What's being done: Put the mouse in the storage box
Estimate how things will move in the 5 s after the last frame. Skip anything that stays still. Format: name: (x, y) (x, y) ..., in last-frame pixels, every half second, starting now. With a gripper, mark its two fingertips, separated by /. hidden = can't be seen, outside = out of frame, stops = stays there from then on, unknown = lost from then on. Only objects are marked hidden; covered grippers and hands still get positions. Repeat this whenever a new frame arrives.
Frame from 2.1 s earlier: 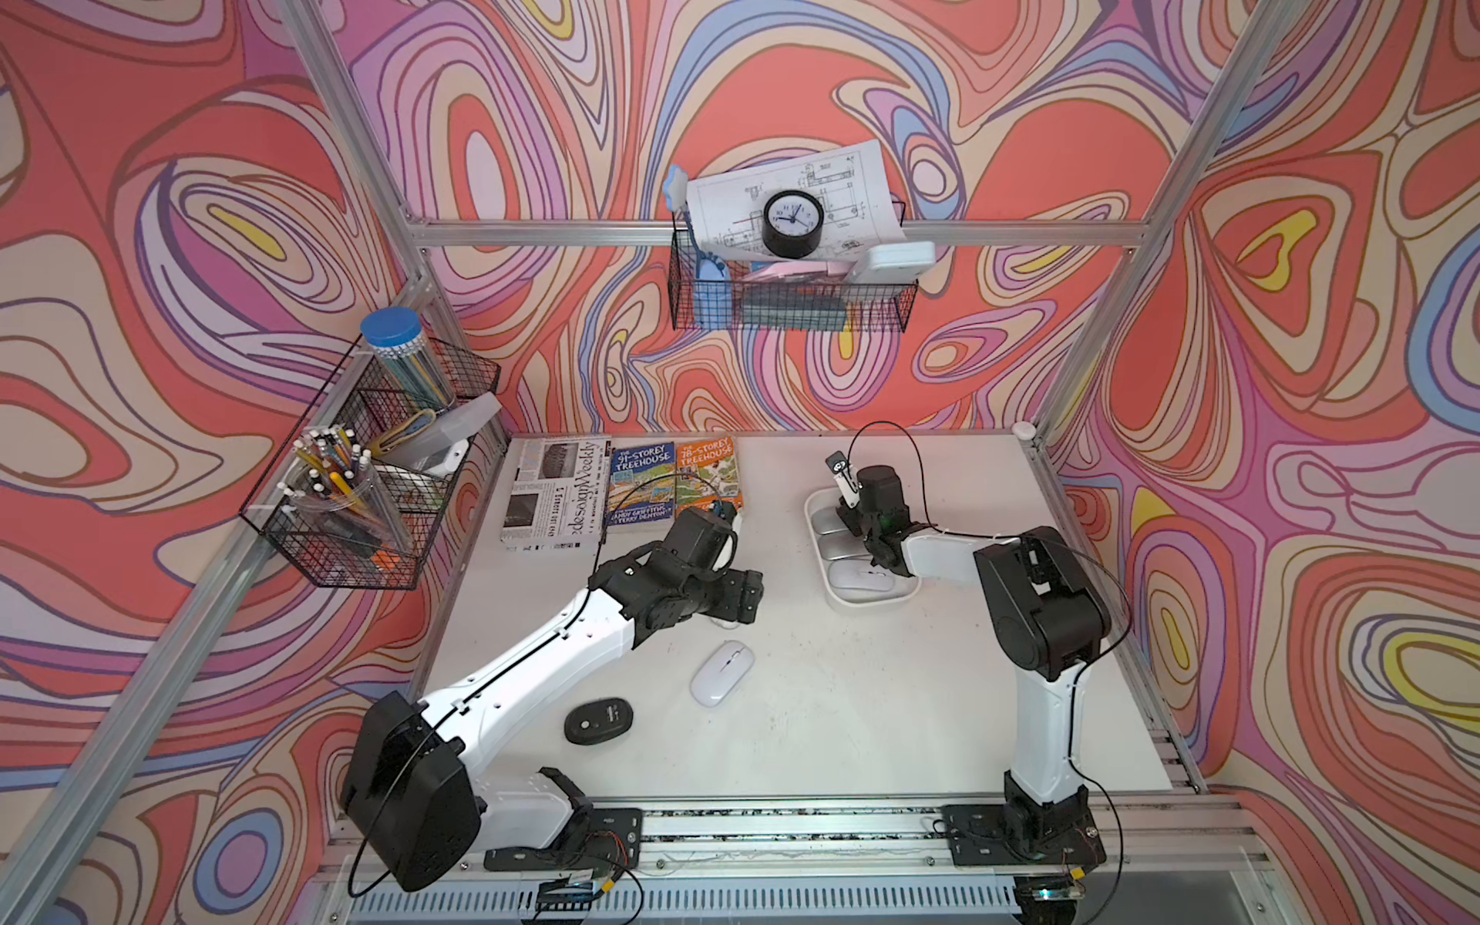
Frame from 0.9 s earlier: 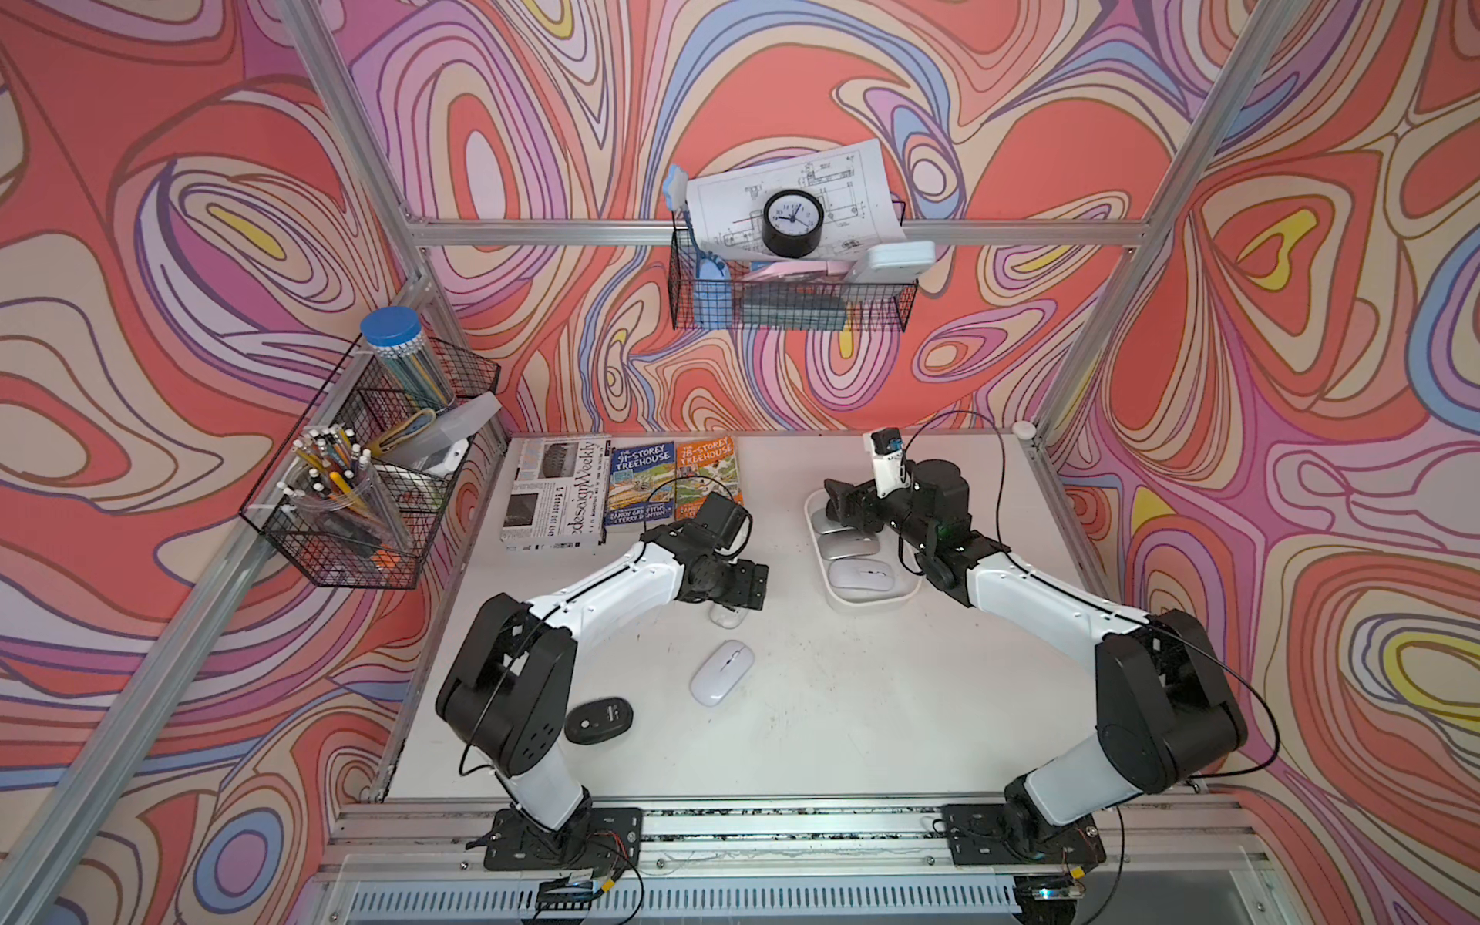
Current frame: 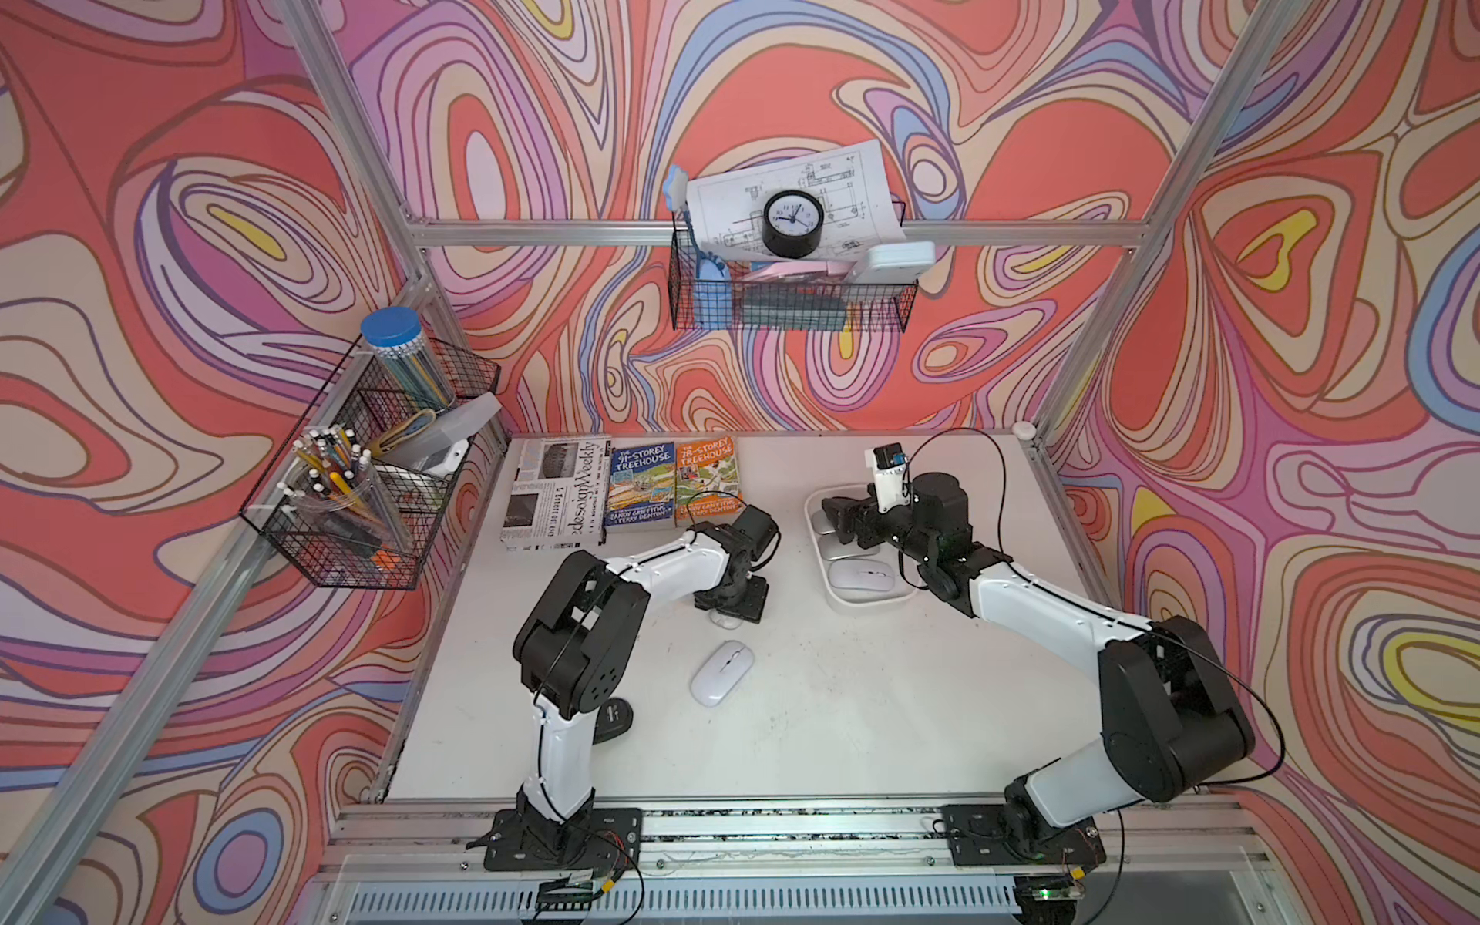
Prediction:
silver-white mouse: (728, 608) (728, 608) hidden (770, 562) (770, 560) (776, 557) (797, 549) (846, 536) (855, 540) stops
robot's left gripper: (720, 605)/(754, 613) (714, 611)/(741, 619) (730, 603)/(757, 609) (756, 590)/(781, 597) (758, 588)/(783, 595) (756, 586)/(783, 593) (737, 581)/(779, 592) (725, 594)/(768, 604) stops
robot's right gripper: (826, 502)/(868, 488) (826, 503)/(868, 489) (825, 505)/(865, 497) (798, 507)/(821, 510) (754, 549)/(774, 553) (759, 547)/(767, 549) (782, 525)/(793, 522) (846, 508)/(859, 502) (862, 518)/(873, 510) (859, 518)/(870, 509) (846, 537)/(876, 510)

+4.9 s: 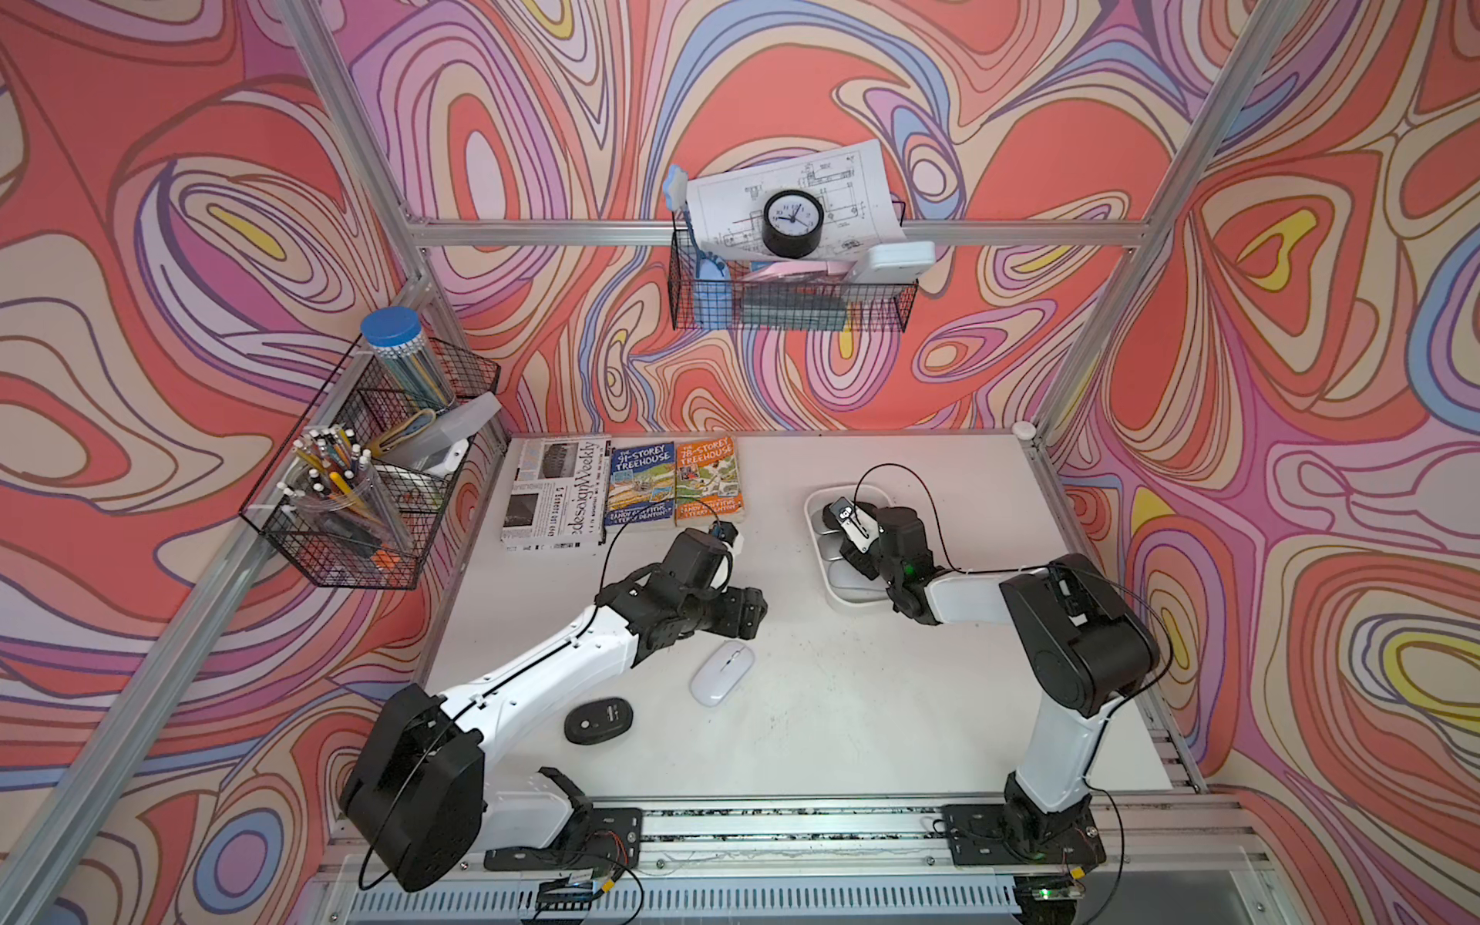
white mouse: (721, 673) (721, 673) (721, 673) (721, 673) hidden hidden hidden (781, 587) (786, 585) (788, 583) (827, 559)
robot's left gripper: (723, 600)/(766, 610) (725, 610)/(768, 619) (716, 654)/(758, 660) (699, 682)/(742, 686) (697, 689)/(736, 698) (715, 676)/(744, 685) (739, 645)/(767, 655) (766, 594)/(794, 609) (768, 596)/(797, 610) (766, 595)/(799, 611) (745, 586)/(796, 610)
robot's right gripper: (848, 538)/(875, 513) (844, 506)/(888, 481) (854, 481)/(905, 470) (855, 488)/(907, 481) (855, 491)/(907, 486) (855, 492)/(907, 487) (852, 481)/(902, 478) (818, 519)/(844, 525) (775, 567)/(793, 574) (769, 574)/(778, 578) (797, 531)/(805, 536)

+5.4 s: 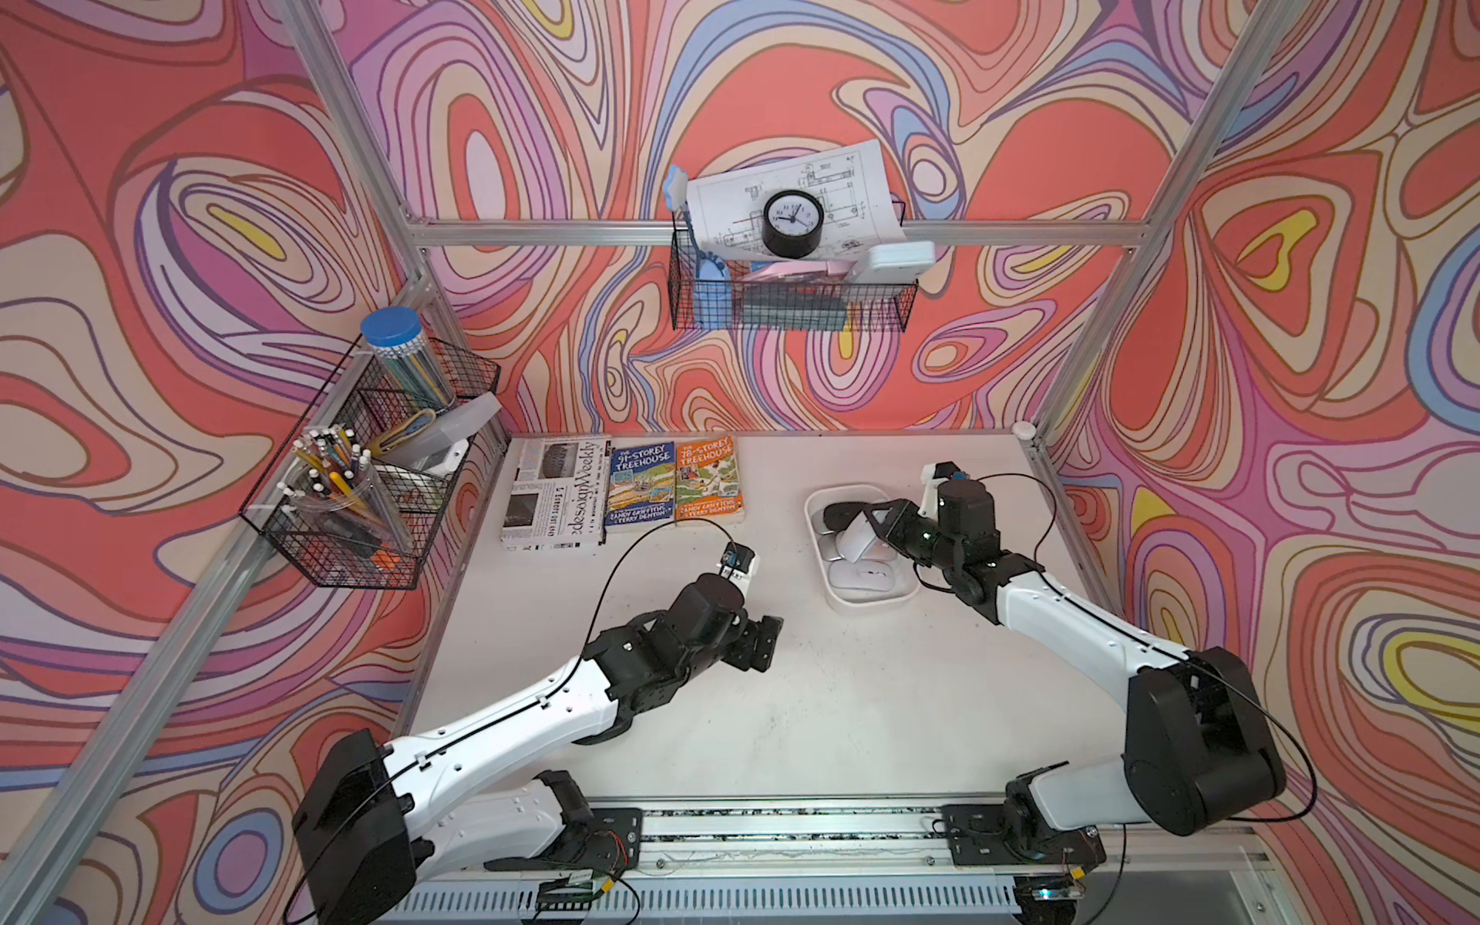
white mouse: (860, 539) (864, 556) (867, 573) (869, 587) stops
black mouse: (599, 721) (599, 721) (599, 721) (599, 721) (599, 721) (599, 721) (599, 721) (600, 721) (603, 718) (620, 702) (639, 677)
robot's left gripper: (729, 601)/(781, 623) (723, 608)/(775, 629) (717, 614)/(770, 634) (708, 617)/(761, 634) (618, 661)/(673, 642) (575, 702)/(628, 658) (591, 740)/(638, 690) (596, 738)/(635, 686) (595, 723)/(625, 686) (603, 709)/(625, 685) (638, 664)/(659, 640)
robot's right gripper: (867, 510)/(876, 517) (869, 534)/(879, 541) (874, 539)/(889, 549) (886, 539)/(908, 551) (873, 523)/(902, 532) (869, 524)/(898, 533) stops

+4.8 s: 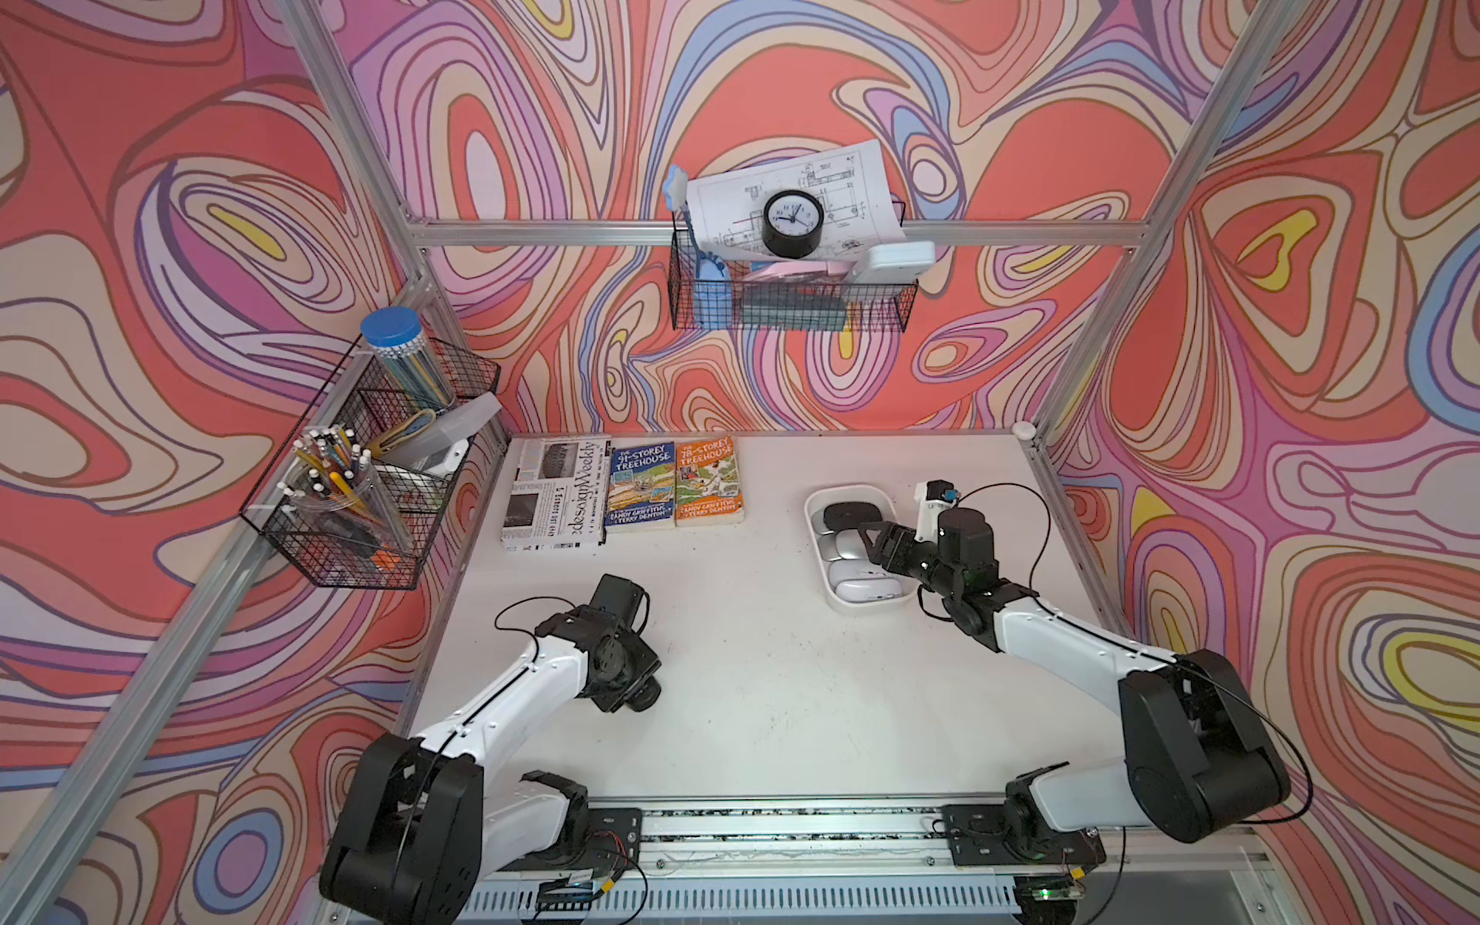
black mouse: (631, 691) (649, 655) (659, 631) (666, 617) (672, 609) (686, 589) (691, 577) (694, 574) (708, 567) (755, 544) (842, 533)
robot's left gripper: (626, 692)/(648, 669) (649, 645)/(669, 621) (652, 630)/(673, 606) (655, 620)/(676, 597) (665, 609)/(686, 586) (682, 588)/(700, 566) (686, 578)/(704, 556) (687, 571)/(705, 550) (683, 578)/(708, 548) (667, 595)/(704, 556) (657, 602)/(698, 564)
robot's right gripper: (863, 528)/(892, 536) (854, 524)/(880, 530) (835, 523)/(859, 524) (817, 524)/(839, 520) (790, 540)/(812, 528) (734, 562)/(751, 543) (688, 597)/(707, 579) (679, 581)/(690, 576) (681, 579)/(690, 575) (766, 549)/(777, 545) (845, 545)/(859, 541)

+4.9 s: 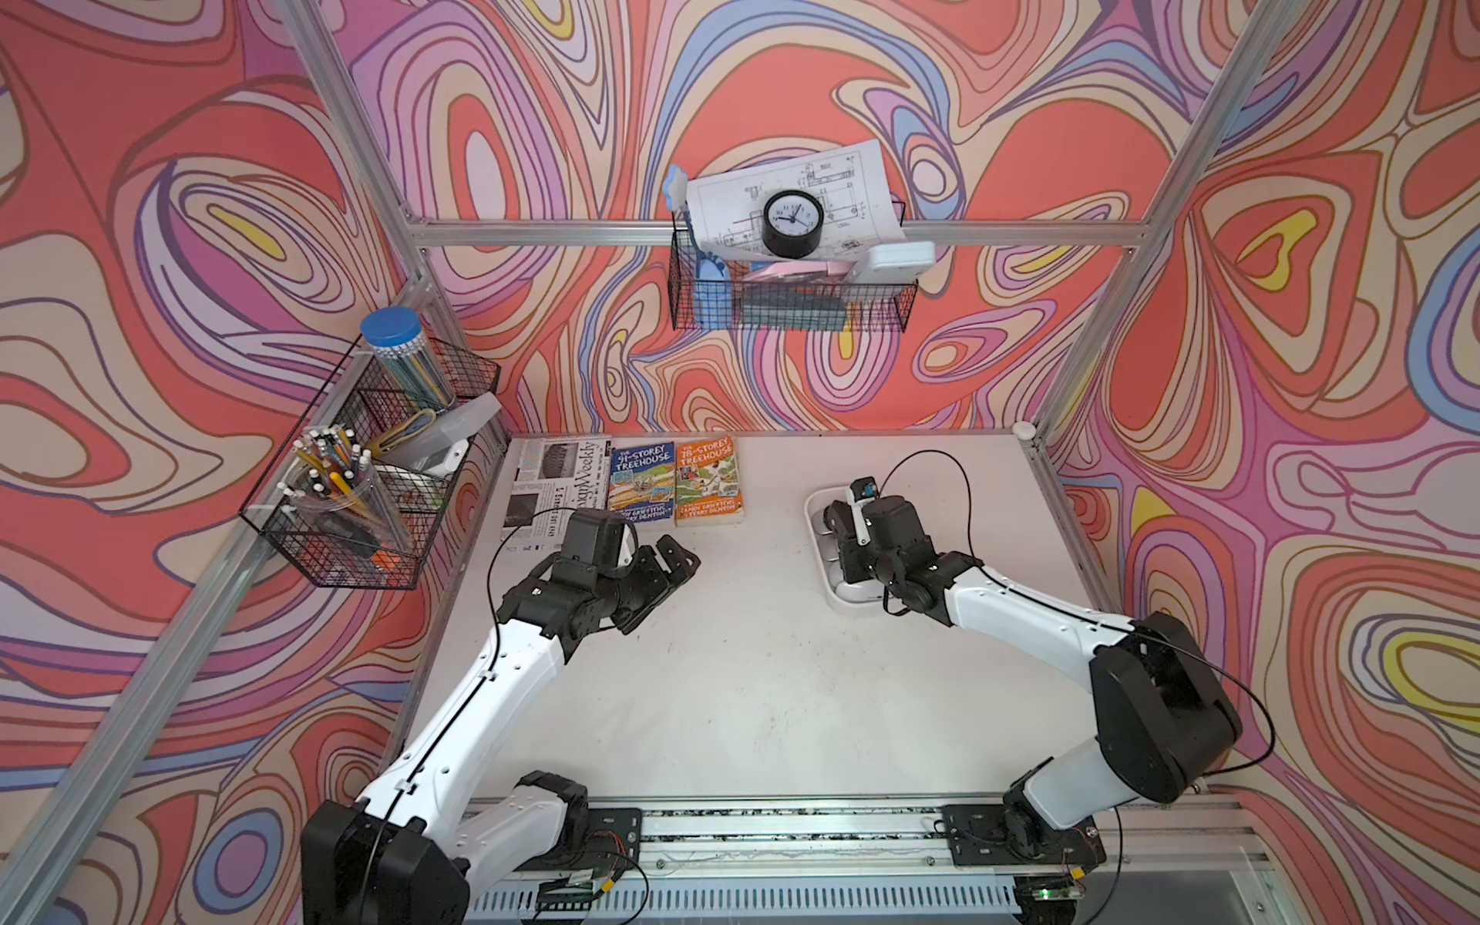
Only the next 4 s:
black mouse: (842, 527) (844, 557) stops
robot's left gripper: (657, 599)/(698, 561) (653, 606)/(696, 570) (653, 609)/(697, 573) (654, 611)/(698, 575) (654, 611)/(698, 576) (652, 611)/(697, 576) (581, 589)/(637, 564) (566, 580)/(625, 573) (568, 568)/(623, 566)
robot's right gripper: (842, 542)/(857, 539) (847, 550)/(859, 542) (851, 551)/(861, 541) (848, 563)/(866, 538) (843, 554)/(868, 526) (841, 546)/(874, 524) (915, 492)/(962, 493) (968, 529)/(1016, 543) (948, 541)/(1005, 553)

